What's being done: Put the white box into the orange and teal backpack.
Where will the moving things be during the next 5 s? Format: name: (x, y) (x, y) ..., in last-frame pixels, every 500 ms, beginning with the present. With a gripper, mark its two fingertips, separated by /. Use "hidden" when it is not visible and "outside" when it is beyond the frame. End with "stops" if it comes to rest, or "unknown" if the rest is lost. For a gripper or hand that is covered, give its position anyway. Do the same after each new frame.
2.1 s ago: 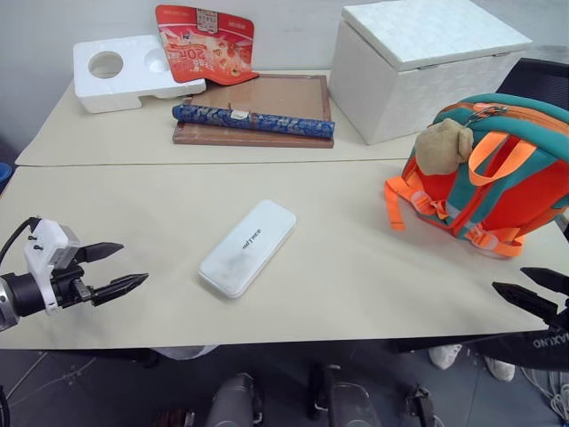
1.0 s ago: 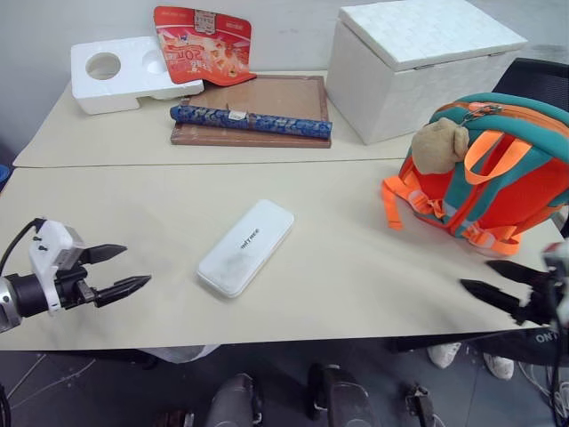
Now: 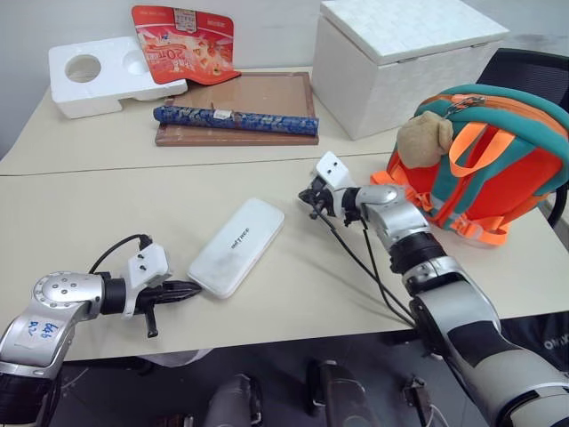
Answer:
white flat box: (236, 247) (246, 247) (259, 250) (266, 253) (269, 252) (272, 248) (275, 221) (278, 194) (279, 170) (273, 148) (266, 90)
orange and teal backpack: (480, 162) (480, 162) (481, 163) (484, 164) (487, 166) (491, 169) (492, 170) (493, 171) (493, 170) (492, 167) (468, 183)
beige plush zipper charm: (424, 140) (425, 140) (427, 140) (429, 142) (434, 143) (440, 145) (441, 146) (442, 146) (442, 143) (433, 132) (391, 163)
left gripper: (200, 286)/(202, 289) (200, 272)/(202, 276) (198, 256)/(202, 262) (200, 249)/(205, 258) (222, 246)/(213, 250) (252, 245)/(242, 250) (251, 221)/(242, 226) (249, 197)/(242, 202) (248, 176)/(242, 180) (244, 155)/(237, 162) (231, 107)/(224, 117)
right gripper: (300, 193)/(298, 196) (293, 215)/(290, 217) (319, 235)/(317, 236) (337, 241)/(335, 243) (334, 243)/(331, 245) (328, 244)/(326, 246) (388, 230)/(377, 234) (448, 216)/(427, 222) (488, 200)/(461, 204) (452, 179)/(427, 174) (429, 202)/(409, 204)

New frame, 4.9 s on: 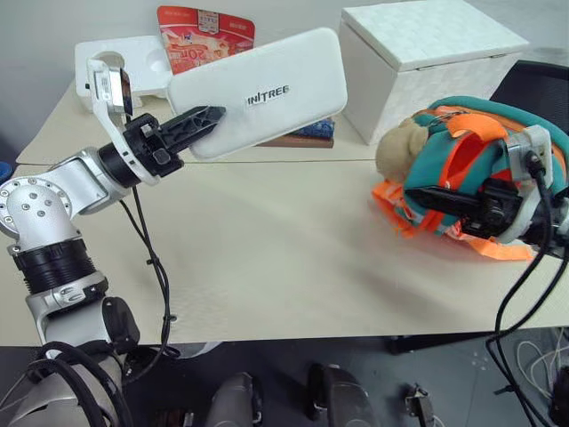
white flat box: (258, 93) (285, 93) (284, 159) (347, 187) hidden hidden hidden hidden hidden hidden hidden
orange and teal backpack: (485, 173) (419, 211) (415, 210) (416, 220) (390, 221) (385, 217) (387, 211) (389, 212) (390, 212) (383, 215) (384, 214)
beige plush zipper charm: (401, 150) (364, 203) (369, 206) (350, 220) (330, 233) (327, 225) (327, 206) (333, 206) (325, 194) (277, 180) (265, 239)
left gripper: (226, 109)/(220, 119) (242, 112)/(234, 120) (246, 171)/(240, 165) (326, 203)/(323, 186) (342, 184)/(334, 212) (314, 173)/(313, 219) (322, 186)/(327, 239) (336, 191)/(340, 231) (328, 187)/(335, 212) (268, 173)/(270, 196) (252, 222)/(252, 245)
right gripper: (427, 191)/(405, 191) (434, 233)/(422, 241) (428, 232)/(415, 240) (406, 254)/(390, 265) (386, 257)/(370, 268) (379, 251)/(362, 260) (373, 243)/(356, 251) (370, 244)/(352, 252) (372, 243)/(354, 251) (375, 248)/(358, 256) (394, 243)/(379, 254)

